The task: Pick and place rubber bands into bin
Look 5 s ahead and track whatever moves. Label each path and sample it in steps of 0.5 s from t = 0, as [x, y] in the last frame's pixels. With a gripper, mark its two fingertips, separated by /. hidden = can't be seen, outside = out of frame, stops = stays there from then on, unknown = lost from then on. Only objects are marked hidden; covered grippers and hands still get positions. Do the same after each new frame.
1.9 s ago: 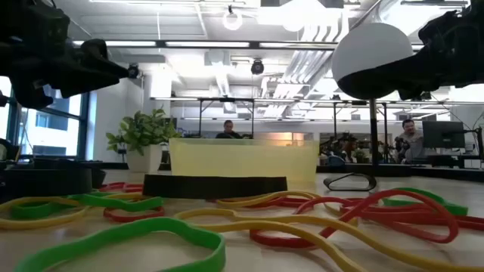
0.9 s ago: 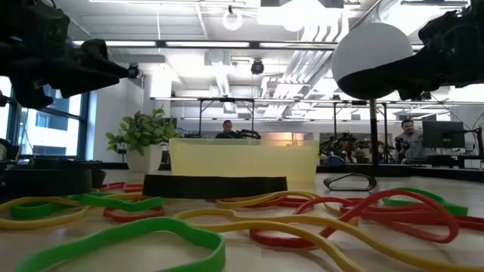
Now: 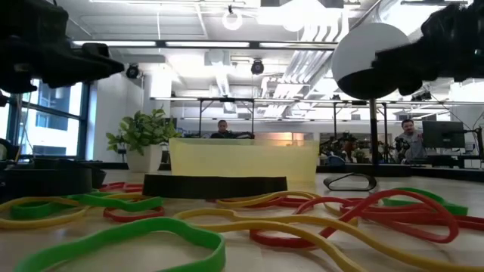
robot's left gripper: [121, 69]/[108, 71] [127, 72]/[118, 72] [125, 72]/[115, 70] [133, 7]/[120, 4] [145, 12]/[116, 9] [103, 31]/[70, 34] [84, 36]/[46, 38] [57, 70]/[14, 71] [60, 70]/[19, 70] [60, 71]/[19, 73] [72, 69]/[36, 72]
robot's right gripper: [376, 53]/[370, 61] [374, 42]/[370, 53] [367, 26]/[357, 37] [320, 77]/[315, 78] [330, 89]/[324, 92] [356, 75]/[347, 78] [366, 70]/[357, 74] [376, 71]/[366, 74] [375, 86]/[364, 87] [368, 157]/[359, 149] [356, 180]/[350, 170]

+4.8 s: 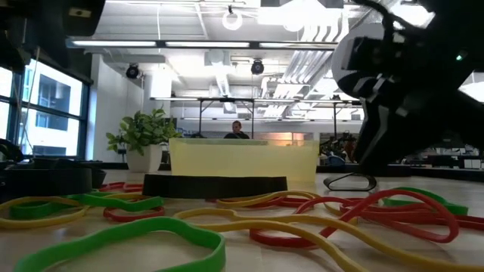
small black rubber band: [350, 182] [350, 182] [351, 182] [349, 176] [327, 142] [275, 92] [269, 119] hidden hidden hidden hidden
robot's left gripper: [70, 69]/[33, 73] [73, 68]/[37, 72] [77, 68]/[43, 72] [78, 67]/[43, 71] [80, 67]/[47, 72] [89, 65]/[59, 71] [89, 64]/[59, 70] [91, 64]/[61, 69] [93, 63]/[65, 68] [103, 57]/[78, 63] [104, 56]/[79, 62]
robot's right gripper: [359, 174]/[353, 164] [354, 183]/[349, 173] [355, 184]/[350, 175] [349, 182]/[348, 181] [327, 139]/[327, 138] [266, 95]/[266, 95] [267, 126]/[267, 126] [261, 126]/[265, 125] [259, 117]/[255, 117] [261, 124]/[253, 124] [262, 172]/[257, 171]

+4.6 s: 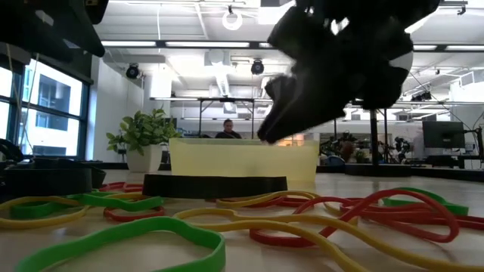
wide black rubber band: [215, 187] [216, 186] [219, 185] [228, 182] [224, 160] [225, 92] [247, 117] [270, 149] [268, 162] [264, 168] [259, 172]
green rubber band: [115, 202] [115, 202] [117, 201] [127, 199] [127, 198] [126, 194] stops
robot's left gripper: [104, 56]/[79, 62] [104, 56]/[79, 62] [106, 56]/[82, 62] [106, 56]/[82, 62] [106, 56]/[82, 62] [106, 56]/[82, 62] [106, 56]/[82, 62] [106, 56]/[83, 62] [110, 54]/[88, 61] [97, 105]/[71, 110] [106, 146]/[83, 145]
robot's right gripper: [262, 142]/[255, 141] [263, 178]/[257, 176] [265, 189]/[261, 187] [258, 186]/[257, 186] [222, 135]/[222, 135] [210, 54]/[210, 54] [240, 93]/[240, 93] [255, 132]/[255, 131] [249, 128]/[249, 129] [241, 107]/[235, 112] [249, 89]/[241, 88]

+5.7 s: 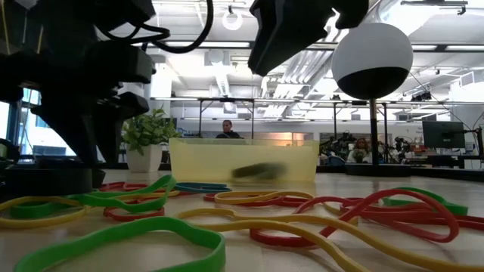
wavy black rubber band: [62, 173] [60, 171] [68, 173] [77, 175] [77, 175] [77, 175] [75, 176] [72, 176] [76, 174] [74, 168] [70, 167]
red rubber band: [124, 187] [124, 187] [124, 187] [124, 187] [124, 187] [124, 187] [124, 187] [125, 184] [126, 182] [125, 175] [122, 176]
robot's left gripper: [113, 166]/[96, 168] [99, 185]/[79, 188] [113, 172]/[112, 173] [117, 155]/[112, 156] [126, 158]/[102, 161] [119, 171]/[100, 174] [115, 177]/[100, 180] [109, 183]/[101, 185] [112, 178]/[111, 178] [116, 155]/[116, 156] [103, 170]/[99, 171]
robot's right gripper: [259, 72]/[250, 69] [258, 71]/[250, 69] [257, 72]/[249, 68] [257, 72]/[250, 69] [257, 72]/[250, 69] [257, 72]/[251, 69] [258, 73]/[252, 70] [261, 75]/[254, 72] [268, 75]/[260, 69] [278, 78]/[271, 72] [278, 78]/[271, 72]

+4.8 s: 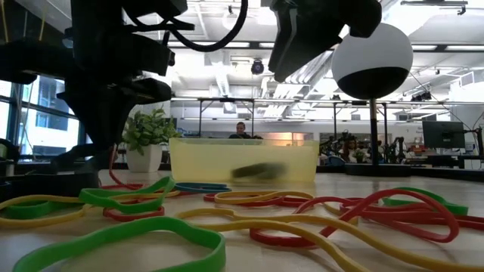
wavy black rubber band: [72, 163] [67, 173] [66, 175] [61, 175] [56, 175] [85, 159] [153, 117] [217, 86] [240, 97] [243, 105] [246, 113]
wide black rubber band: [48, 186] [43, 186] [41, 187] [37, 186] [34, 186] stops
red rubber band: [124, 171] [119, 185] [118, 187] [118, 187] [118, 187] [118, 187] [118, 185] [122, 186] stops
robot's left gripper: [112, 156]/[108, 157] [83, 187]/[79, 188] [100, 185]/[79, 188] [76, 184]/[55, 187] [76, 184]/[74, 184] [124, 146]/[124, 146] [180, 83]/[180, 83] [214, 47]/[214, 47] [239, 73]/[239, 73] [238, 96]/[238, 96] [253, 84]/[253, 84]
robot's right gripper: [277, 78]/[271, 72] [275, 78]/[269, 72] [274, 78]/[268, 72] [272, 77]/[266, 71] [272, 77]/[266, 72] [278, 81]/[272, 74] [301, 88]/[294, 80] [319, 74]/[311, 66] [346, 43]/[333, 36] [338, 17]/[337, 7] outside

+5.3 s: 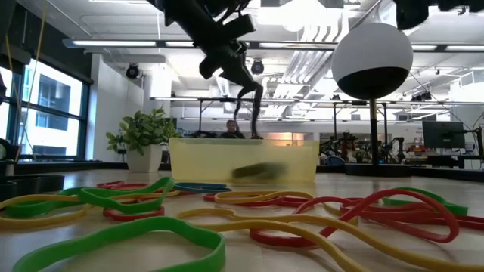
wide black rubber band: [32, 186] [32, 186] [32, 186] [32, 186] [32, 186] [32, 186] [32, 186] [32, 186] [36, 182] [48, 168] [60, 155]
robot's left gripper: [253, 88]/[253, 88] [252, 109]/[252, 109] [251, 105]/[249, 110] [209, 79]/[190, 81] [105, 106]/[63, 110] [80, 167]/[49, 172] [81, 169]/[55, 172] [73, 177]/[46, 181] [72, 184]/[46, 189] [63, 185]/[60, 186] [97, 137]/[97, 137]
robot's right gripper: outside [394, 2]/[379, 14] [392, 14]/[377, 26] [392, 26]/[377, 38] [392, 27]/[377, 37] [392, 23]/[377, 35] [391, 25]/[377, 37] stops

